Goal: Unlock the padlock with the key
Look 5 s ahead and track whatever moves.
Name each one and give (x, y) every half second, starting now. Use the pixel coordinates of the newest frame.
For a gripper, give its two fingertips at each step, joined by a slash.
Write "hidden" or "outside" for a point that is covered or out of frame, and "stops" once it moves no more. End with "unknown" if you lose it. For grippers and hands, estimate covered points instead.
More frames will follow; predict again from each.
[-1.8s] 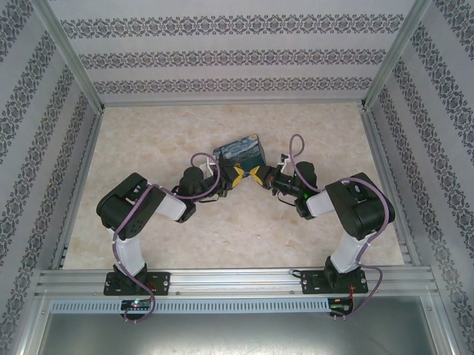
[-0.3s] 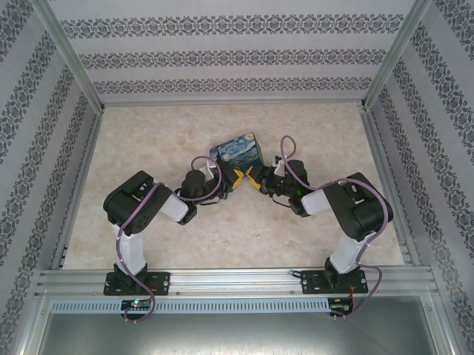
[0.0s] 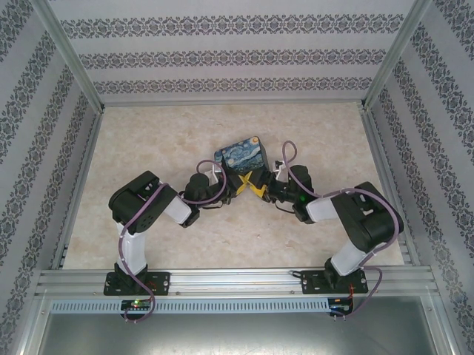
Starry Night tin box: (241, 159) (244, 161) (245, 163) stops
robot's left gripper: (246, 181)/(246, 181) (247, 183)/(247, 183) (248, 185)/(248, 184) (249, 186)/(249, 185) (249, 186)/(249, 185) (248, 186)/(248, 185) (249, 185)/(250, 184) (249, 187)/(249, 186) (249, 187)/(249, 186) (247, 188)/(248, 187) (243, 195)/(244, 194)
robot's right gripper: (246, 177)/(251, 186) (256, 185)/(267, 188) (256, 201)/(266, 196) (254, 197)/(262, 192) (256, 192)/(258, 189) (256, 191)/(256, 190) (255, 187)/(263, 183) (254, 196)/(261, 191) (255, 191)/(257, 190) (250, 191)/(259, 188) (251, 198)/(262, 199)

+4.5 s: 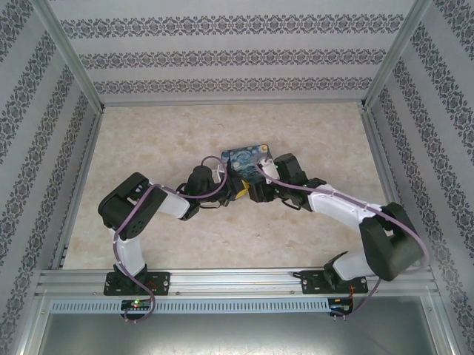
robot's left gripper: (247, 188)/(248, 187) (243, 194)/(244, 194) (237, 199)/(246, 193) (229, 196)/(243, 189) (217, 178)/(237, 171) (207, 168)/(229, 163) (205, 171)/(228, 166) (205, 171)/(228, 166) (202, 171)/(225, 167) stops
robot's right gripper: (250, 191)/(259, 188) (251, 198)/(262, 199) (248, 194)/(259, 197) (252, 168)/(261, 173) (256, 185)/(264, 188) (250, 188)/(257, 191) (247, 186)/(252, 188) (247, 187)/(248, 188) (248, 186)/(248, 186) stops

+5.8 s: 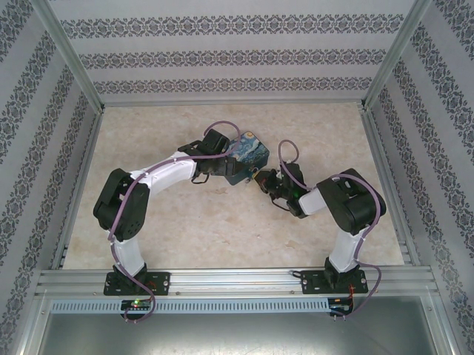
small blue padlock: (252, 175) (256, 170) (264, 162) (273, 169) (287, 189) (297, 201) (300, 204) stops
small silver key: (247, 182) (250, 178) (260, 170) (268, 176) (281, 197) (290, 207) stops
robot's left gripper: (205, 167)/(229, 168) (206, 166)/(230, 168) (206, 165)/(231, 168) (205, 167)/(230, 170) (197, 162)/(224, 165) (183, 169)/(211, 170) (156, 161)/(186, 160) (129, 163)/(157, 160) (134, 171)/(160, 170) (142, 167)/(166, 168) (142, 167)/(167, 168)
robot's right gripper: (255, 176)/(255, 176) (259, 171)/(259, 171) (265, 164)/(265, 164) (275, 169)/(275, 169) (287, 196)/(287, 196) (301, 203)/(307, 211) (304, 176)/(320, 193) (322, 161)/(344, 176) (322, 162)/(348, 170) (309, 164)/(335, 166) (307, 161)/(332, 162)

